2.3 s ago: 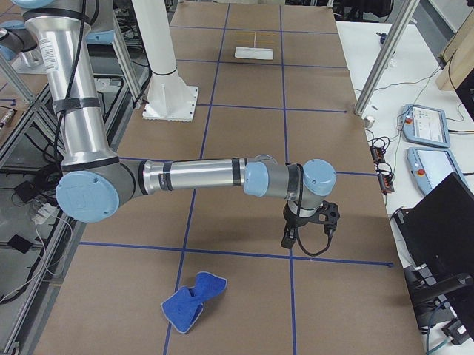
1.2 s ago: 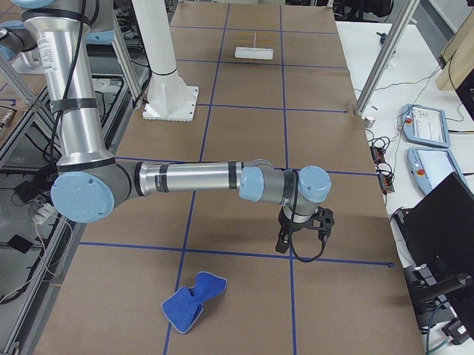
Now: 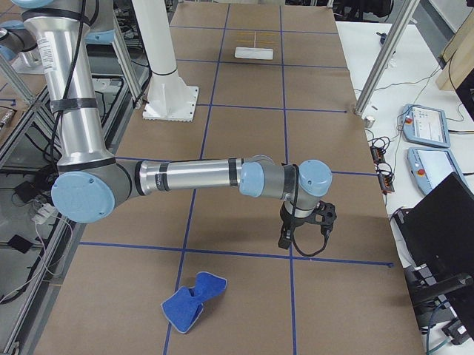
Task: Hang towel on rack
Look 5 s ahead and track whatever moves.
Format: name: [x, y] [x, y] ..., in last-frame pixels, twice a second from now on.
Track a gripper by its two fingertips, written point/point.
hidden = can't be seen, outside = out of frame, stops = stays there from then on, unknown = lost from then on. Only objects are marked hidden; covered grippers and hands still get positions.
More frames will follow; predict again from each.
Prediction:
blue towel: [192, 301] [192, 301] [192, 301] [192, 301] [192, 301] [192, 301] [192, 301] [192, 301] [192, 301] [194, 301] [206, 299]
robot's right gripper: [287, 219]/[282, 244] [290, 214]/[286, 238] [271, 231]/[269, 257] [237, 250]/[238, 277] [219, 258]/[224, 285] [215, 274]/[223, 301] [210, 279]/[219, 307] [202, 285]/[212, 312] [196, 288]/[206, 315] [195, 289]/[205, 314] [205, 298]/[208, 305]

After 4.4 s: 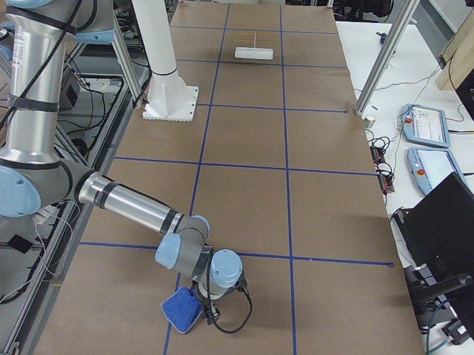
blue towel: [192, 301] [204, 299] [219, 295] [265, 255] [287, 196] [298, 147] [289, 122] [279, 96] [273, 88] [270, 86] [268, 85]
robot's left gripper: outside outside outside outside [286, 1]/[287, 4] [292, 12]/[296, 14] [292, 31]/[299, 33] [286, 44]/[297, 44] [278, 57]/[289, 57] [270, 66]/[282, 64] [268, 69]/[280, 68]
robot's right gripper: [195, 289]/[205, 315] [202, 297]/[206, 307] [223, 288]/[224, 288] [266, 246]/[266, 246] [289, 187]/[290, 187] [300, 133]/[301, 134] [294, 95]/[295, 96] [281, 84]/[281, 84] [270, 79]/[271, 79] [268, 77]/[269, 77] [267, 76]/[267, 76]

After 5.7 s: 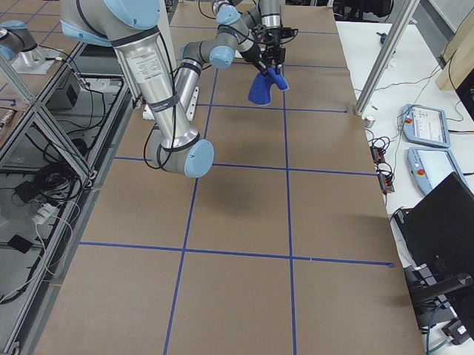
blue towel: [266, 86] [263, 86] [269, 83] [272, 77] [268, 65] [264, 52] [255, 42] [254, 38] stops
robot's left gripper: [269, 74]/[280, 73] [275, 76]/[276, 76] [277, 75]/[277, 75] [281, 64]/[281, 64] [278, 48]/[278, 48] [272, 36]/[272, 36] [260, 28]/[260, 28] [254, 22]/[254, 22] [255, 23]/[255, 23] [254, 22]/[258, 23] [256, 14]/[262, 16]
robot's right gripper: [266, 75]/[266, 76] [265, 76]/[265, 76] [260, 78]/[265, 82] [264, 84]/[274, 95] [278, 105]/[285, 120] [292, 138]/[298, 157] [300, 161]/[306, 182] [302, 171]/[306, 192] [302, 175]/[305, 197] [302, 176]/[305, 198] [300, 178]/[303, 200]

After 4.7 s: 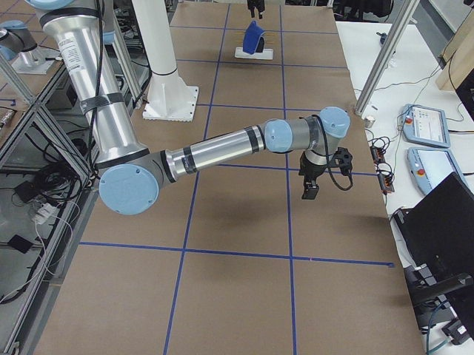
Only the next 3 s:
robot's left gripper: [253, 19]/[260, 21] [258, 11]/[262, 14] [266, 2]/[267, 8] outside/[268, 4] stops
robot's right gripper: [302, 176]/[305, 198] [299, 181]/[302, 203] [295, 194]/[297, 217] [281, 220]/[280, 245] [271, 229]/[269, 254] [274, 217]/[271, 242] [272, 214]/[269, 238]

